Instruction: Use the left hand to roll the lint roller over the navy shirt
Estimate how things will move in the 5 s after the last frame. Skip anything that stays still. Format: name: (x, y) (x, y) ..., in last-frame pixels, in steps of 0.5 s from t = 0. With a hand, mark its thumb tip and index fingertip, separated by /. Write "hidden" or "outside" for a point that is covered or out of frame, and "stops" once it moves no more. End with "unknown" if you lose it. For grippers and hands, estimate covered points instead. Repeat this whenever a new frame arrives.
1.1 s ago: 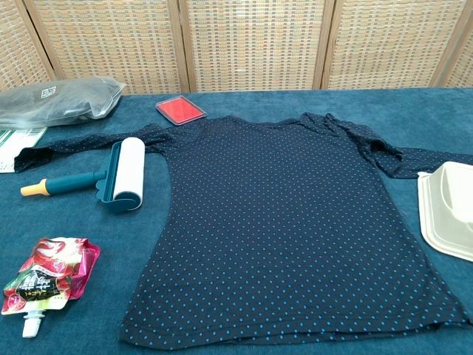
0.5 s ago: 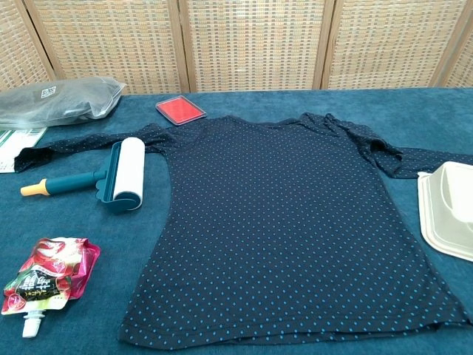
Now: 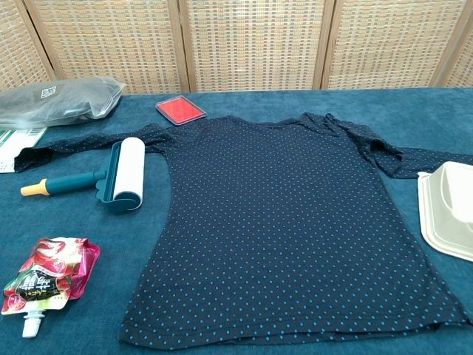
teal lint roller: (103, 177) (103, 177) (103, 177) (103, 177) (103, 177) (105, 177) (106, 175) (114, 149) (132, 138) (155, 153) (174, 161)
left robot hand: outside outside (17, 155)/(25, 123) (37, 166)/(44, 139) (61, 182)/(68, 160) (70, 189)/(77, 169) (73, 192)/(78, 173) (81, 161)/(86, 143) (96, 146)/(104, 127) (121, 156)/(129, 139) (141, 162)/(150, 145)

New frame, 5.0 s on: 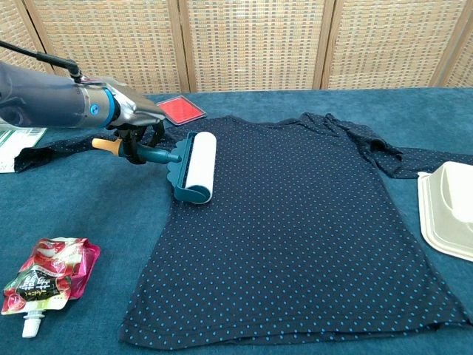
teal lint roller: (175, 162) (213, 167) (236, 170) (199, 168) (158, 166) (194, 168) (235, 170) (223, 172) (166, 167) (131, 161) (127, 176)
left robot hand: (142, 162)/(152, 146) (179, 170)/(188, 153) (200, 177)/(209, 159) (165, 170)/(174, 152) (124, 165)/(133, 148) (160, 170)/(168, 152) (200, 175)/(206, 157) (187, 177)/(195, 159) (132, 170)/(140, 150) (96, 166)/(105, 145) (91, 172)/(122, 121)

